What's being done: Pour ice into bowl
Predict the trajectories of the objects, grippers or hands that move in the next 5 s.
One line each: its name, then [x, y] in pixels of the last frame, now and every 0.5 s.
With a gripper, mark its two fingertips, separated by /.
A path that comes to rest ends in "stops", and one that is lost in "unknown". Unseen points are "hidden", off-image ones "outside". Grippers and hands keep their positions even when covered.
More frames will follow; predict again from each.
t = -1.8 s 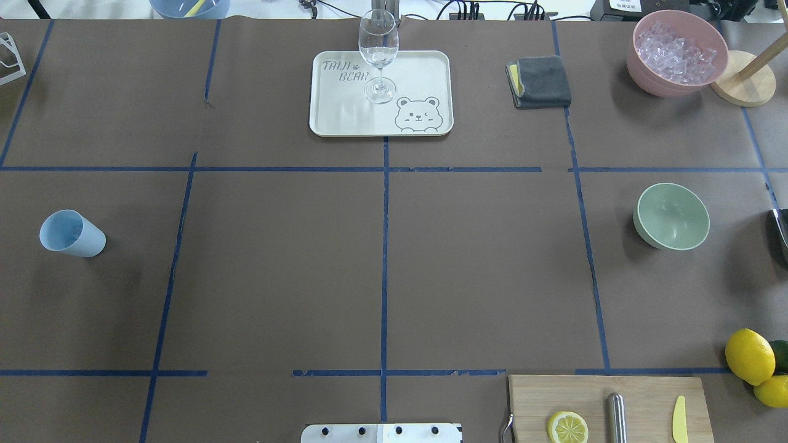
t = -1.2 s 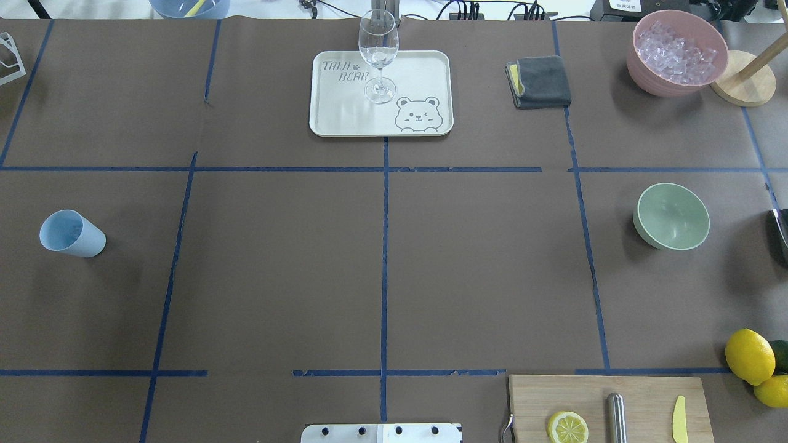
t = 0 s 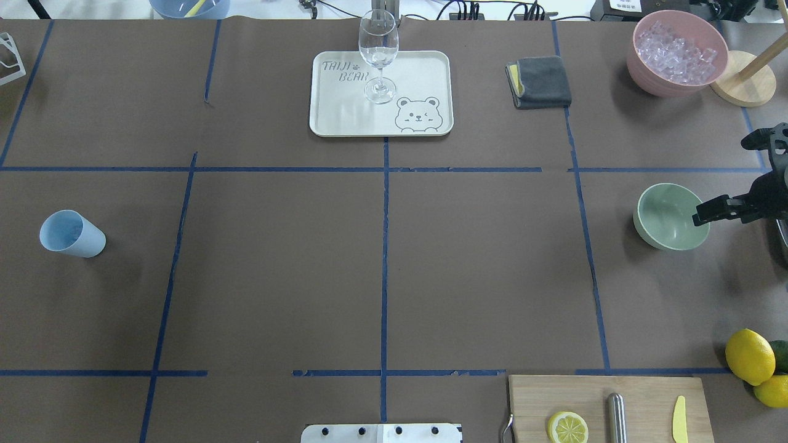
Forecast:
green bowl: [671, 217] [671, 217] [670, 217] [649, 203] [570, 190] [438, 203] [359, 225] [340, 238] [342, 245] stops
robot's right gripper: [697, 221]/[741, 218] [680, 213]/[720, 214] [688, 218]/[700, 219] [685, 214]/[687, 214] [603, 190]/[605, 190] [466, 216]/[468, 216] [381, 239]/[383, 240] [374, 250]/[376, 250] [362, 249]/[386, 254] [370, 210]/[417, 224] [400, 202]/[447, 214]

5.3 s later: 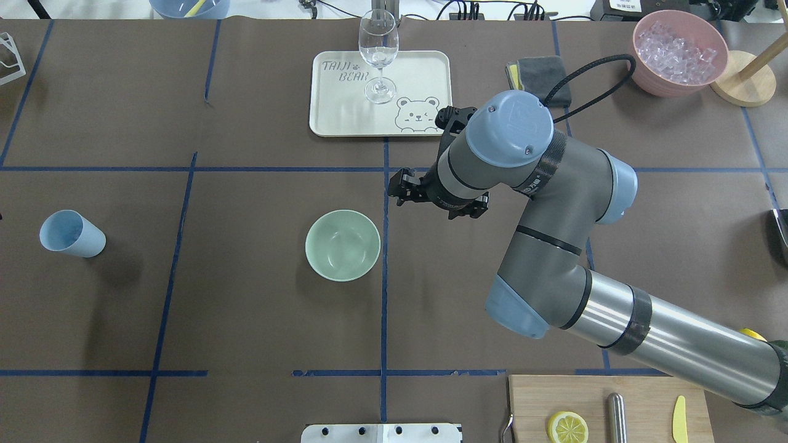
light blue cup: [73, 234] [73, 234] [73, 234] [73, 234] [73, 234] [73, 234] [72, 232] [71, 231] [70, 229] [71, 227] [76, 213]
robot's left gripper: outside outside/[34, 237] [11, 258]/[61, 258] [29, 260]/[80, 259] [46, 259]/[95, 257] [57, 259]/[105, 256] [45, 244]/[94, 240] [53, 238]/[101, 233] [52, 230]/[100, 225] [61, 225]/[107, 220] [74, 208]/[109, 207]
robot's right gripper: [402, 202]/[449, 214] [405, 197]/[451, 209] [456, 168]/[503, 184] [509, 144]/[556, 159] [520, 139]/[567, 154] [521, 138]/[568, 154] [522, 139]/[570, 154] [525, 138]/[573, 154] [530, 141]/[578, 156] stops

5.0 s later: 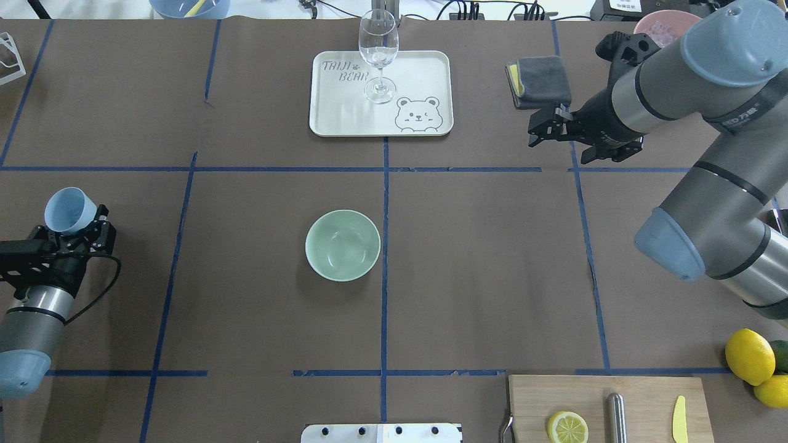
light blue cup: [74, 214] [125, 198] [176, 182] [220, 187] [262, 198] [303, 208] [300, 208] [298, 208] [297, 210] [298, 213] [297, 216]
clear ice cubes: hidden hidden [187, 186] [220, 194] [261, 204] [302, 214] [312, 219] [323, 224] [331, 232] [338, 242] [345, 252]
robot's left gripper: [73, 209]/[107, 208] [117, 184]/[153, 189] [173, 167]/[209, 175] [232, 166]/[269, 178] [275, 185]/[309, 202] [285, 187]/[311, 209] [295, 179]/[308, 204] [300, 180]/[299, 205] [302, 186]/[294, 209] stops
robot's right gripper: [532, 143]/[580, 158] [537, 143]/[585, 158] [548, 141]/[596, 157] [563, 146]/[611, 160] [567, 145]/[615, 159] [570, 143]/[618, 156] stops

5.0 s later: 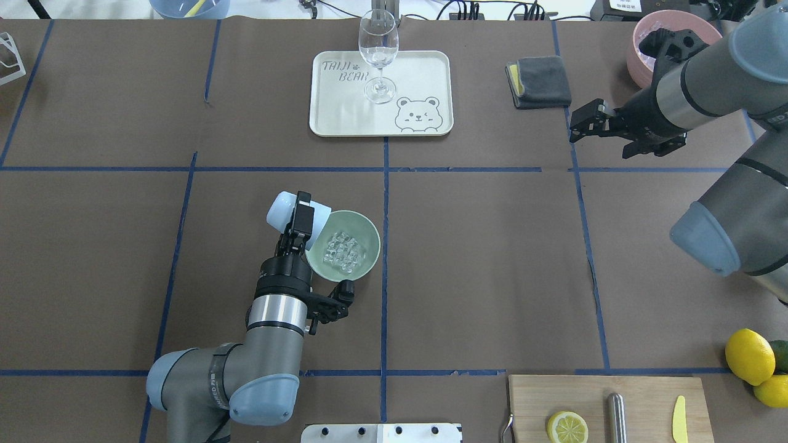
light blue cup: [299, 217] [261, 213] [224, 213] [196, 216] [116, 223] [62, 231] [55, 235] [57, 237] stops
robot's left gripper: [306, 191]/[296, 213] [260, 184]/[272, 207] [201, 187]/[234, 205] [168, 199]/[206, 213] [120, 210]/[158, 216] [57, 227]/[93, 230] [56, 232]/[91, 234] stops

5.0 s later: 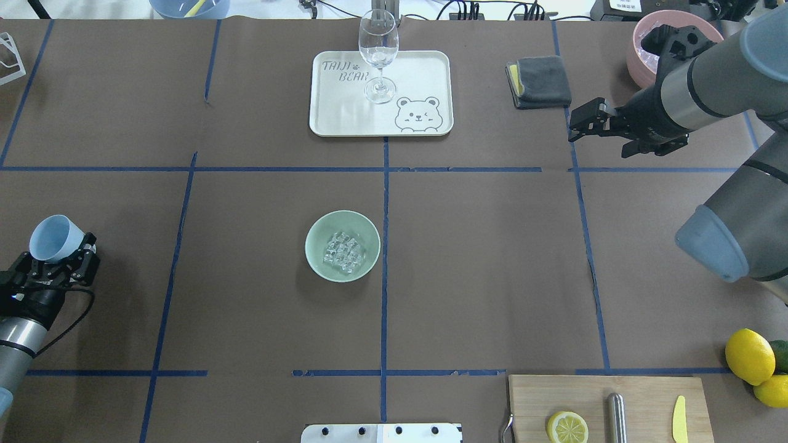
robot's left gripper: [60, 237]/[93, 237] [61, 238]/[93, 238] [55, 241]/[97, 241] [52, 243]/[98, 244] [62, 251]/[107, 254] [51, 258]/[96, 263] [50, 274]/[94, 280] [35, 290]/[80, 298] outside/[41, 308] outside outside
robot's right gripper: [571, 138]/[620, 152] [570, 138]/[619, 153] [569, 138]/[618, 152] [569, 137]/[617, 151] [568, 137]/[617, 152] [567, 137]/[616, 151] [568, 137]/[617, 153] [568, 139]/[619, 155] [565, 146]/[615, 161] [534, 169]/[585, 184] [454, 231]/[504, 246]

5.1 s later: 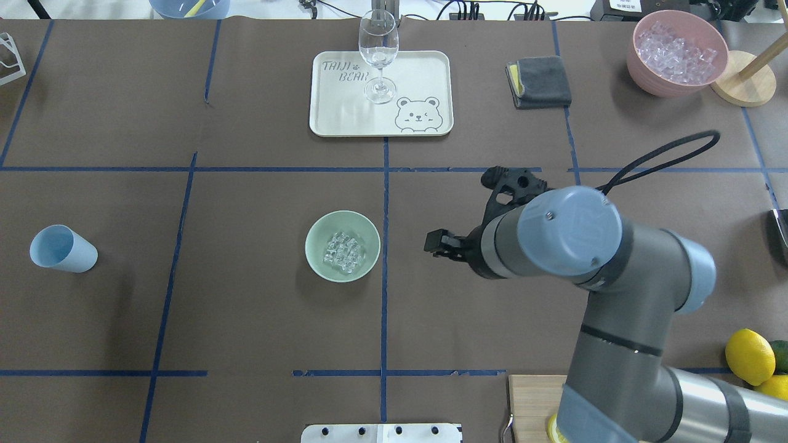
green bowl: [342, 245] [342, 245] [342, 245] [342, 245] [342, 247] [342, 250] [345, 251] [465, 213] [593, 207] [625, 220] [657, 233]
clear ice cubes: [345, 252] [345, 252] [345, 252] [345, 253] [345, 254] [344, 258] [347, 258] [457, 223] [579, 217] [611, 229] [641, 242]
robot's right gripper: [438, 251]/[488, 264] [386, 279]/[435, 288] [369, 252]/[417, 254] [370, 254]/[416, 251] [367, 253]/[399, 250] [377, 253]/[381, 253] [401, 241]/[404, 241] [511, 218]/[513, 218] [631, 214]/[633, 214] [694, 233]/[697, 234] [700, 244]/[703, 244]

